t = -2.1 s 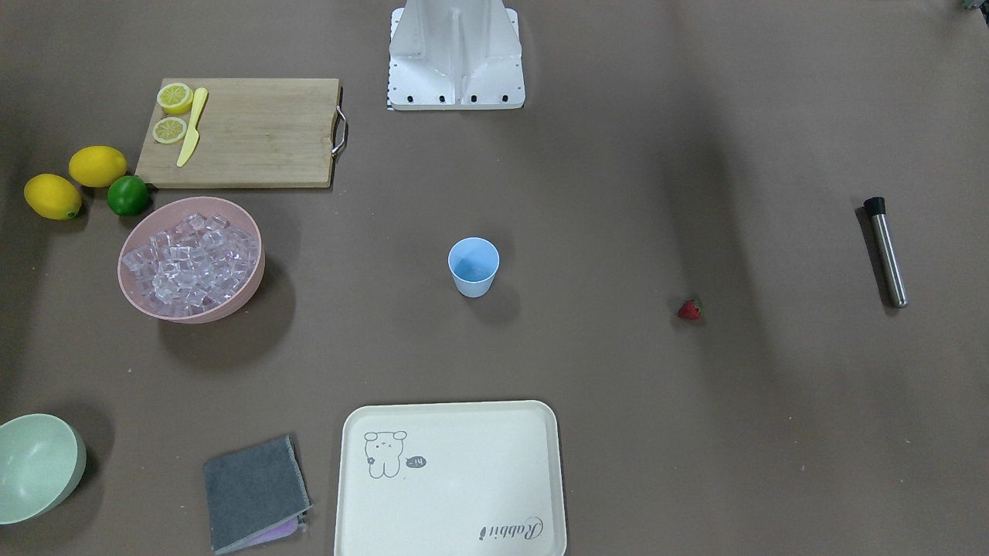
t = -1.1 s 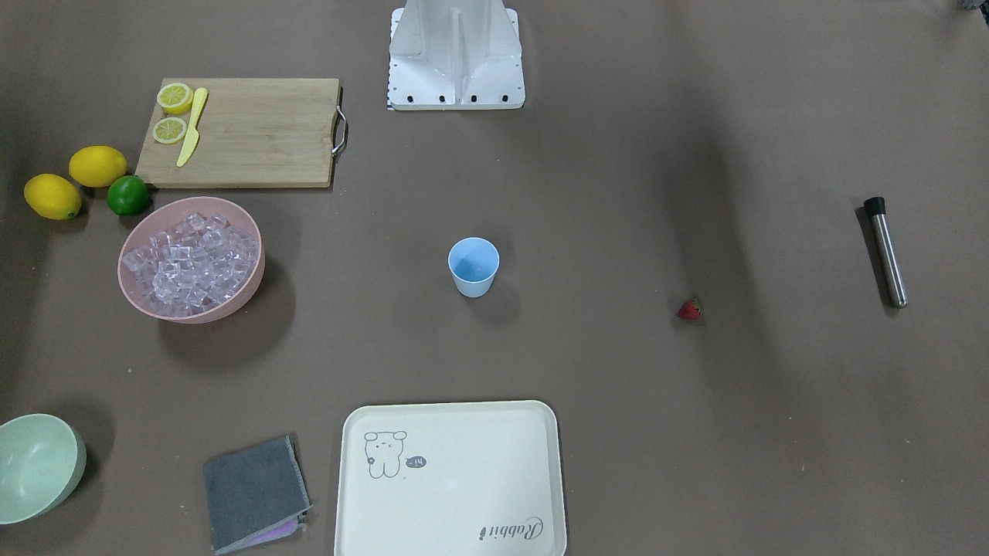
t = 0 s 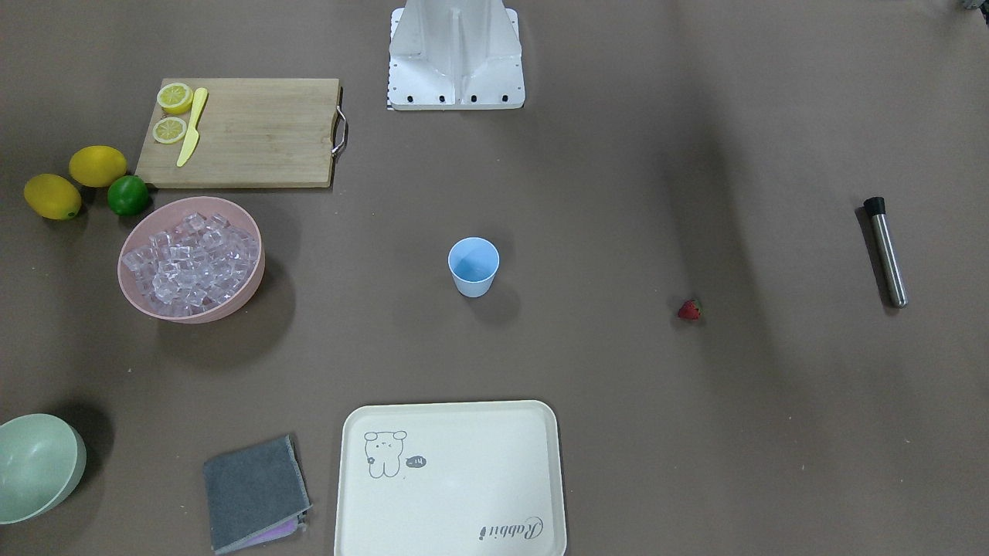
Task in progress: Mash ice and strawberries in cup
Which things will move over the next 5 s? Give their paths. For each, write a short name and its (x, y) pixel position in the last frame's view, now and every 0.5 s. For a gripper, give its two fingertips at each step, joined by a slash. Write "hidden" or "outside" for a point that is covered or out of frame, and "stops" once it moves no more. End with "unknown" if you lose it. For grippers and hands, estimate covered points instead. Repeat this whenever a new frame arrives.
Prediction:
clear ice cube: (192, 250) hidden hidden hidden hidden hidden hidden hidden (308, 236) (403, 236) (460, 242)
robot's right gripper: outside (64, 253)/outside (172, 246)/(103, 260) (203, 245)/(143, 258) (196, 250)/(144, 261) (190, 251)/(160, 257) (193, 248)/(176, 252) (225, 243)/(208, 247) (325, 231)/(308, 233) (433, 234)/(417, 235) (474, 247)/(459, 247)

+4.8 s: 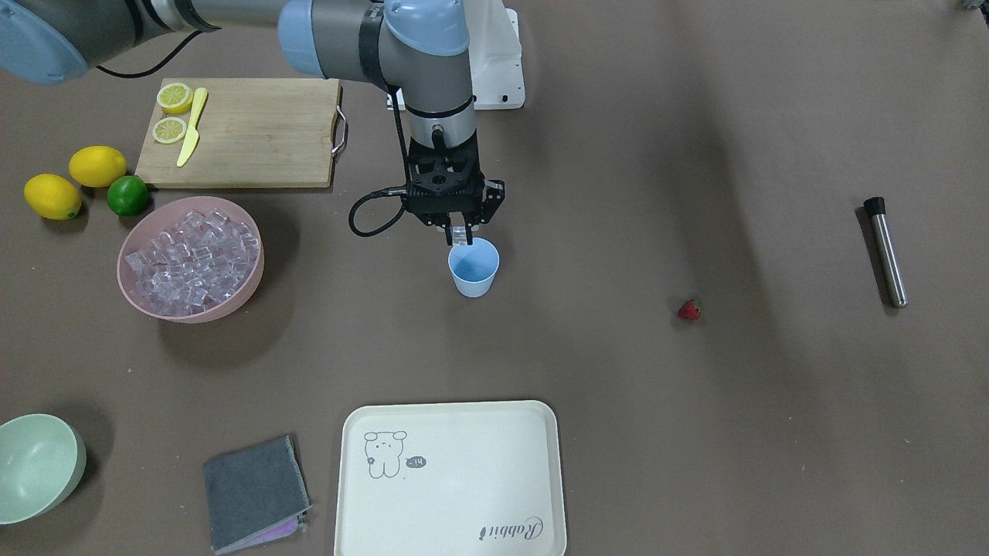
clear ice cube: (459, 236) (463, 250) (466, 264) (470, 278) stops
robot's right gripper: (463, 238)/(447, 239) (484, 254)/(468, 255) (476, 242)/(424, 246) (353, 230)/(290, 240) (226, 229)/(159, 241) (194, 228)/(132, 237) (185, 238)/(123, 244) (174, 250)/(106, 248) (172, 272)/(106, 257) (186, 306)/(128, 290) (183, 310)/(135, 295)

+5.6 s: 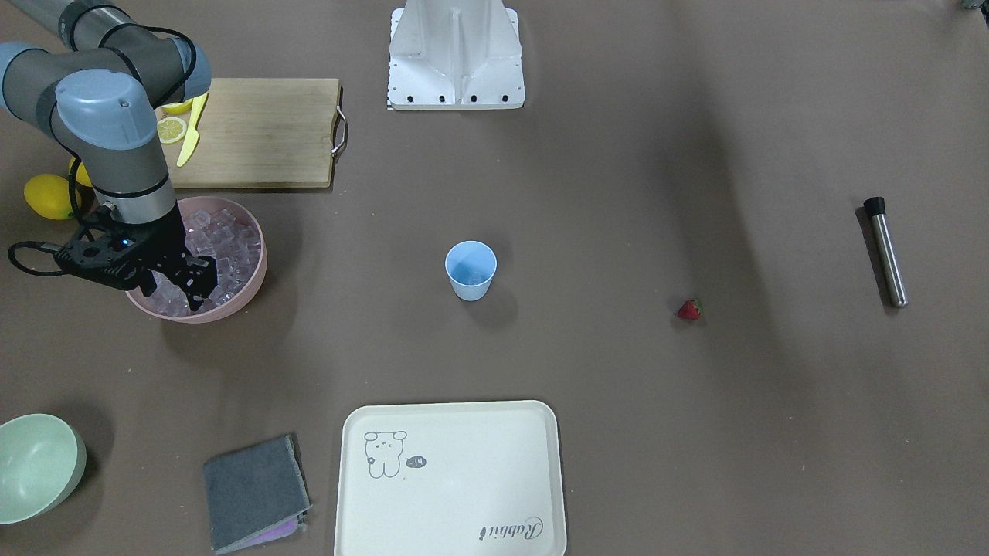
clear ice cube: (168, 292) (167, 292) (167, 292) (171, 289) (214, 275) (305, 250) (391, 236) (457, 250) (470, 259) (467, 271) (467, 272)
robot's right gripper: (188, 302)/(145, 289) (182, 295)/(144, 283) (170, 292)/(145, 284) (174, 288)/(160, 284) (193, 275)/(179, 272) (296, 249)/(282, 248) (401, 234)/(387, 234) (462, 253)/(448, 252) (472, 259)/(458, 258) (483, 245)/(433, 243) (393, 243)/(341, 243)

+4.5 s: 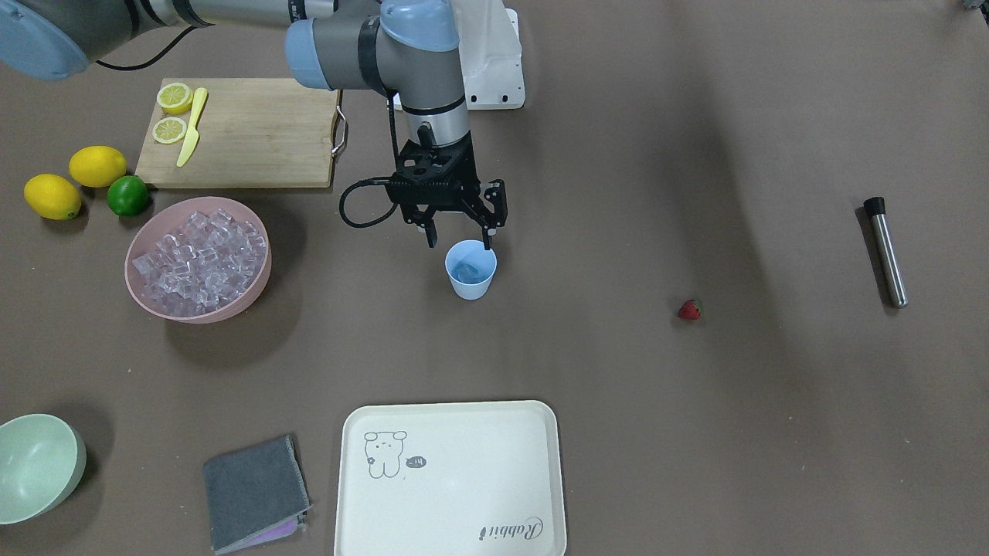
clear ice cube: (219, 275) (219, 275) (219, 275) (219, 275) (219, 275) (221, 275) (223, 275) (245, 266) (318, 249) (439, 241) (453, 250)
robot's right gripper: (481, 245)/(431, 243) (388, 243)/(336, 244) (269, 262)/(215, 268) (225, 276)/(170, 287) (225, 272)/(177, 282) (224, 275)/(192, 283) (224, 276)/(202, 281) (232, 260)/(210, 265) (320, 248)/(299, 251) (443, 242)/(423, 244) (472, 242)/(453, 243)

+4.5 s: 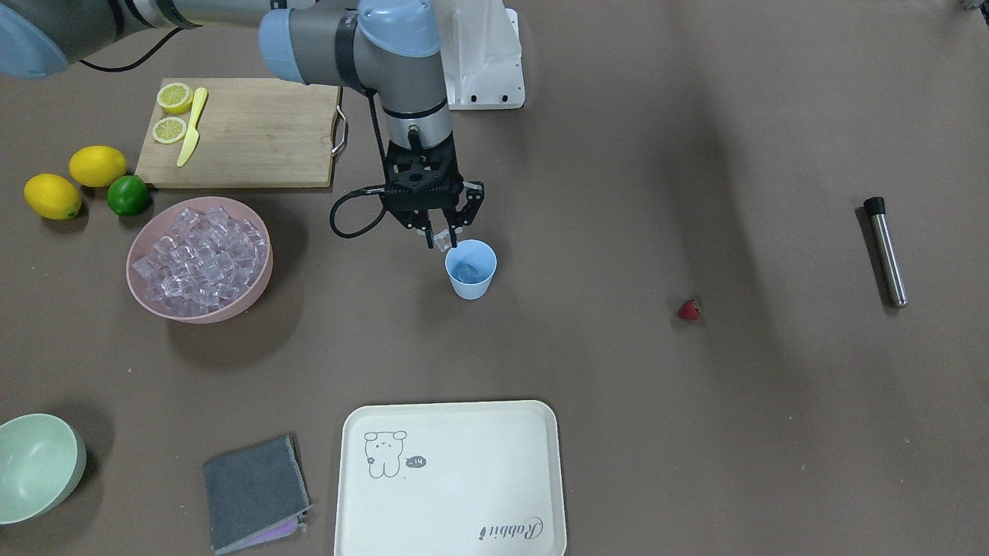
clear ice cube: (443, 241) (454, 250) (464, 259) (474, 269) stops
red strawberry: (691, 310) (691, 310) (691, 310) (691, 310) (691, 310) (691, 310) (691, 311) (691, 311) (692, 312) (683, 311) (665, 309)
robot's left gripper: outside outside outside outside (943, 249)/(887, 244) (792, 277)/(739, 276) (717, 298)/(669, 295) (705, 314)/(662, 310) (703, 324)/(673, 319) (702, 326)/(681, 323) (677, 324)/(656, 321)
robot's right gripper: (445, 242)/(426, 243) (472, 242)/(453, 243) (477, 245)/(444, 247) (434, 236)/(375, 242) (287, 253)/(221, 264) (132, 260)/(56, 277) (62, 254)/outside (50, 251)/outside stops

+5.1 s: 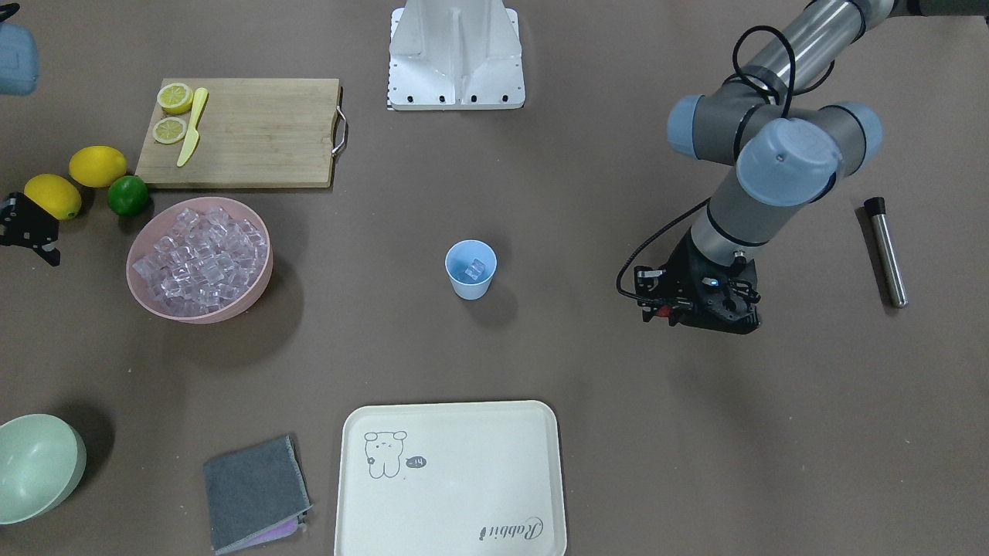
red strawberry: (663, 309) (593, 285) (523, 262) (470, 251) (466, 275) stops
robot's left gripper: (670, 322)/(648, 318) (592, 286)/(569, 285) (495, 251)/(473, 250) (477, 263)/(456, 261) (500, 260)/(455, 255) (618, 281)/(564, 281) (791, 299)/(736, 297) (893, 314)/(840, 311) (942, 311)/(891, 309) (940, 301)/(894, 298) (922, 295)/(883, 292)
robot's right gripper: (45, 254)/outside (45, 257)/outside (47, 257)/outside (47, 255)/outside (41, 255)/outside (8, 258)/outside outside outside outside stops

